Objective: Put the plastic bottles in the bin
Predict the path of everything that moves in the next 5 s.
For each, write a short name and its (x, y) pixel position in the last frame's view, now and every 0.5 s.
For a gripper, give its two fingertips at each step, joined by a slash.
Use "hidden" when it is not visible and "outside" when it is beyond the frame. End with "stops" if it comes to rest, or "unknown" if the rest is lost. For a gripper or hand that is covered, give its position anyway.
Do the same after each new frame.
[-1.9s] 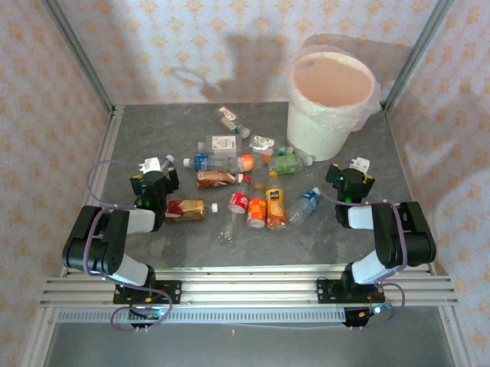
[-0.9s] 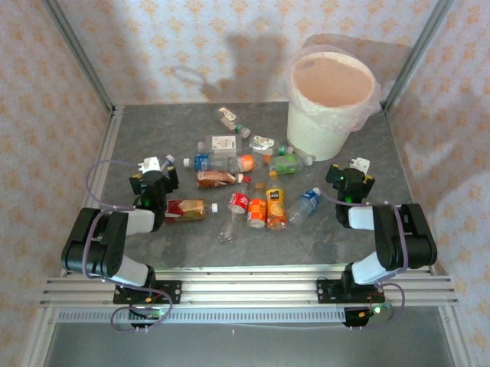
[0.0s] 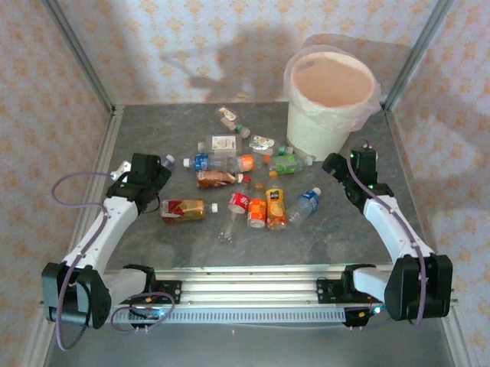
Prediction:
red and gold label bottle: (187, 210) (187, 209) (190, 204) (192, 199) (186, 195) (216, 163) (256, 161) (266, 158) (276, 155) (311, 101) (326, 71)
robot's left gripper: (143, 196)/(159, 173) (161, 231)/(168, 204) (168, 221)/(173, 195) (171, 210)/(178, 190) (162, 200)/(171, 184) (188, 143)/(205, 134) (243, 139)/(259, 137) (250, 138)/(265, 137) (241, 132)/(265, 127) (197, 139)/(224, 127) (195, 154)/(222, 144)
robot's right gripper: (332, 161)/(354, 176) (327, 161)/(350, 175) (322, 164)/(346, 176) (321, 165)/(345, 176) (317, 161)/(341, 172) (285, 159)/(305, 158) (253, 162)/(272, 154) (254, 168)/(265, 164) (265, 162)/(279, 159) (297, 108)/(313, 109) (324, 61)/(339, 66)

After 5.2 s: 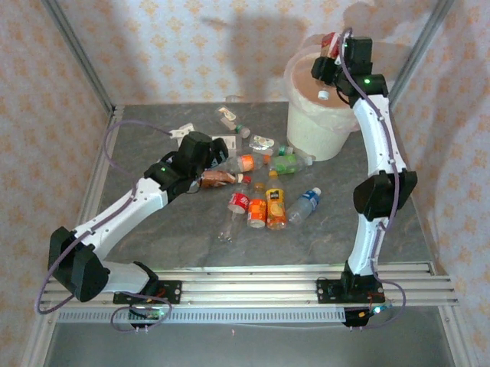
red and gold label bottle: (328, 64) (315, 77) hidden hidden hidden hidden hidden hidden hidden hidden hidden
blue label water bottle: (303, 206) (303, 206) (303, 206) (303, 206) (303, 206) (307, 207) (310, 208) (312, 206) (314, 202) (284, 166) (290, 114)
robot's left gripper: (191, 156)/(218, 145) (172, 171)/(197, 156) (168, 174)/(192, 158) (169, 175)/(192, 159) (177, 162)/(202, 149) (185, 164)/(209, 151) (189, 159)/(215, 150) (189, 164)/(215, 156) (189, 160)/(215, 155) (181, 153)/(209, 150) (173, 149)/(201, 139)
robot's right gripper: (317, 67)/(332, 72) (299, 81)/(316, 88) (295, 83)/(316, 91) (307, 70)/(332, 77) (318, 123)/(341, 135) (305, 192)/(324, 213) (300, 199)/(314, 217) (305, 205)/(314, 216) (303, 199)/(313, 206) (276, 174)/(286, 176) (259, 113)/(270, 110)

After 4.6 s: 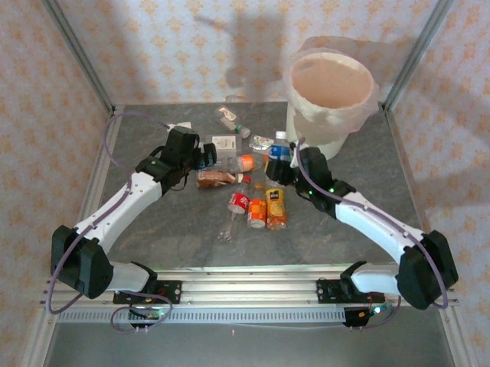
blue label water bottle: (278, 159) (293, 103) (318, 69) (328, 73) hidden hidden hidden hidden hidden hidden hidden
robot's left gripper: (180, 153)/(208, 150) (172, 150)/(199, 139) (172, 157)/(197, 144) (167, 158)/(193, 143) (160, 161)/(186, 146) (154, 163)/(179, 146) (152, 175)/(172, 154) (145, 148)/(174, 143) (139, 159)/(165, 171) (127, 181)/(150, 191) (139, 183)/(153, 189)
robot's right gripper: (269, 165)/(279, 167) (264, 104)/(276, 102) (324, 78)/(337, 77) (320, 85)/(334, 87) (317, 90)/(338, 94) (325, 80)/(349, 85) (323, 94)/(352, 100) (327, 125)/(355, 131) (335, 128)/(365, 134) (338, 134)/(370, 137) (338, 136)/(370, 139)

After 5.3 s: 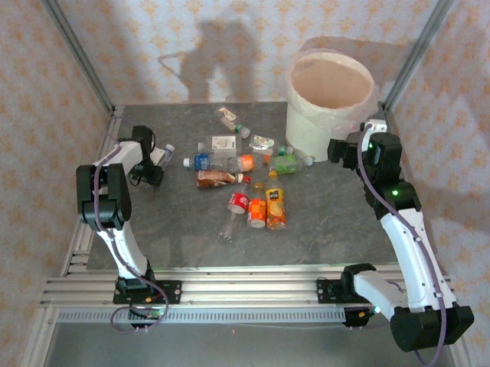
clear unlabelled bottle: (157, 169) (166, 131) (200, 126) (270, 131) (291, 135) (293, 135) (294, 130) (310, 122) (320, 83) (346, 57) hidden
robot's left gripper: (146, 179)/(155, 183) (155, 149)/(166, 151) (190, 144)/(200, 144) (271, 150)/(277, 153) (290, 155)/(293, 161) (292, 155)/(296, 160) (285, 147)/(296, 156) (250, 138)/(274, 146) (188, 139)/(216, 130) (167, 156)/(194, 143) (162, 163)/(188, 148)
robot's right gripper: (337, 141)/(369, 144) (325, 143)/(354, 144) (314, 137)/(338, 141) (298, 137)/(315, 137) (286, 138)/(299, 131) (283, 128)/(291, 122) (288, 119)/(296, 117) (305, 106)/(316, 109) (314, 67)/(327, 69) (340, 41)/(355, 44) (344, 67)/(359, 66)

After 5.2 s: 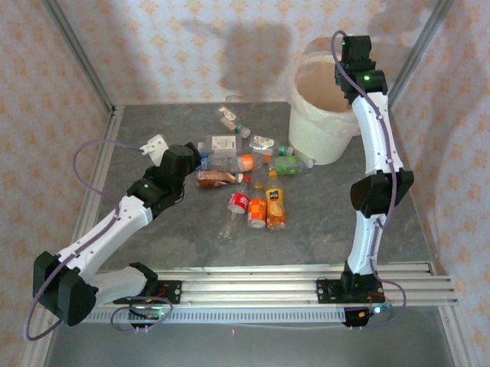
orange label bottle with gold cap: (257, 206) (257, 206) (257, 206) (257, 206) (257, 206) (258, 206) (258, 206) (259, 206) (260, 205) (260, 198) (260, 171)
yellow orange juice bottle: (275, 203) (275, 203) (275, 203) (275, 203) (275, 203) (275, 201) (276, 198) (276, 196) (278, 193) (280, 191) hidden
red label cola bottle: (235, 210) (235, 210) (235, 210) (235, 210) (235, 210) (235, 210) (235, 210) (234, 210) (229, 208) (224, 205) (225, 206)
robot's left gripper: (161, 164)/(187, 148) (161, 165)/(186, 148) (163, 166)/(188, 150) (170, 169)/(195, 155) (175, 167)/(199, 152) (176, 168)/(200, 153) (178, 169)/(202, 155) stops
robot's right gripper: (348, 70)/(365, 70) (351, 78)/(377, 77) (353, 77)/(381, 80) (330, 103)/(359, 109) (289, 151)/(314, 158) (252, 208)/(277, 205) (246, 216)/(267, 212) (252, 211)/(271, 207) (254, 217)/(271, 212) (254, 207)/(269, 204) (255, 185)/(271, 182)

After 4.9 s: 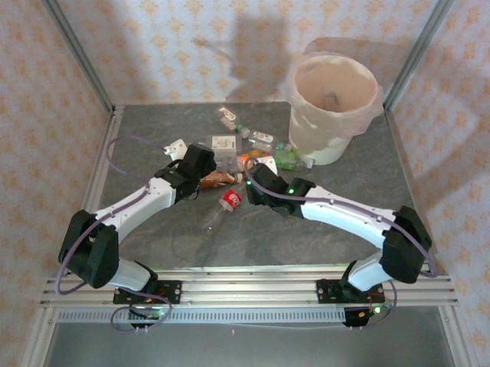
orange label bottle with gold cap: (259, 176) (267, 151) (306, 91) (334, 68) (340, 71) hidden hidden hidden hidden hidden hidden
red label cola bottle: (225, 206) (226, 206) (226, 206) (225, 206) (225, 206) (225, 206) (225, 206) (226, 206) (227, 207) (229, 208) (233, 195)
robot's left gripper: (179, 172)/(204, 158) (180, 172)/(204, 158) (175, 175)/(199, 160) (163, 179)/(187, 162) (153, 185)/(177, 169) (162, 180)/(190, 171) (181, 176)/(209, 173) (200, 180)/(227, 180) (219, 186)/(244, 192) (225, 194)/(246, 202) (231, 187)/(248, 191)
robot's right gripper: (254, 188)/(270, 185) (261, 163)/(277, 160) (299, 95)/(317, 89) (330, 84)/(345, 75) (331, 100)/(343, 87) (327, 104)/(339, 89) (327, 97)/(345, 81) (298, 126)/(324, 115) (311, 130)/(336, 134) (313, 135)/(338, 139) (311, 137)/(336, 140)

